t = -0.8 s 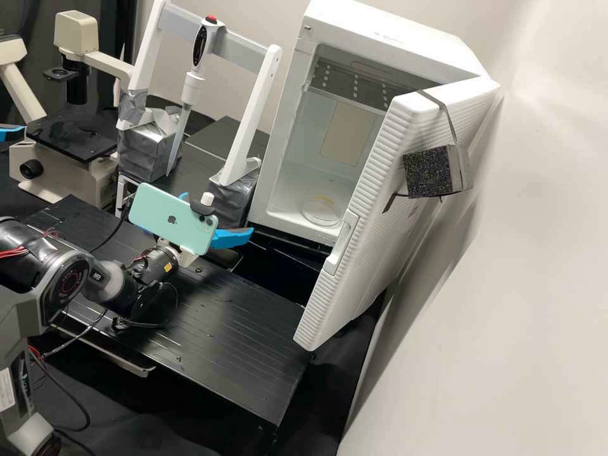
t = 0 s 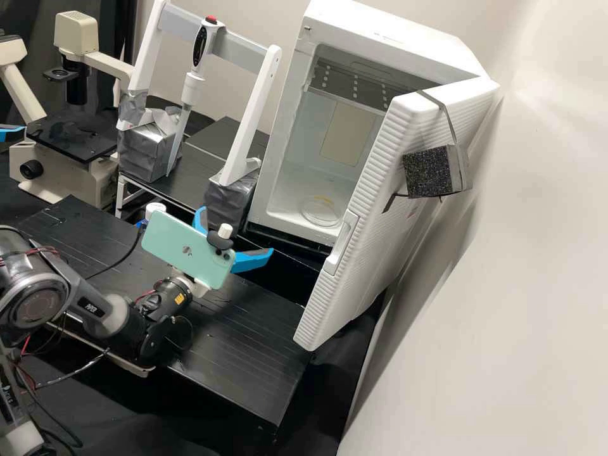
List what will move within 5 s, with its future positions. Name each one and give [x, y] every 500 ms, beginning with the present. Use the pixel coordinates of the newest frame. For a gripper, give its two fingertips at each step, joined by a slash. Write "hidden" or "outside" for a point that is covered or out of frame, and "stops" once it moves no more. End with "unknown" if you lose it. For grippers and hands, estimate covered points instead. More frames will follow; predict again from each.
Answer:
robot's right gripper: [274, 254]/[208, 212] [326, 262]/[263, 211] [344, 241]/[287, 195] [351, 233]/[294, 192] [354, 232]/[298, 193] [339, 223]/[306, 201] [338, 221]/[305, 199] [337, 220]/[305, 197] [344, 215]/[312, 192] [364, 220]/[331, 194] [353, 228]/[320, 202]

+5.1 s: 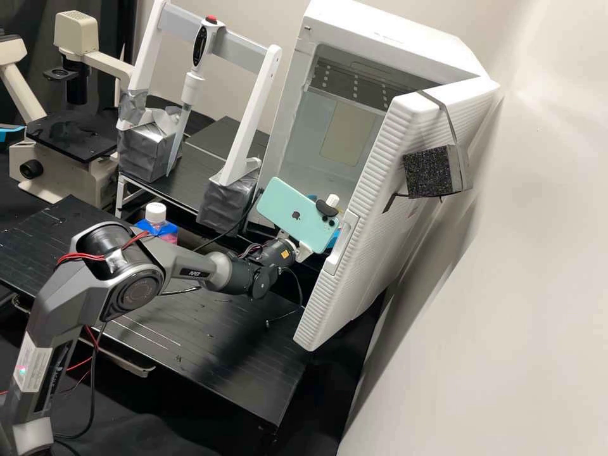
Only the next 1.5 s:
robot's right gripper: [355, 227]/[321, 202] [352, 215]/[319, 191] [354, 216]/[321, 193] [364, 224]/[307, 184]

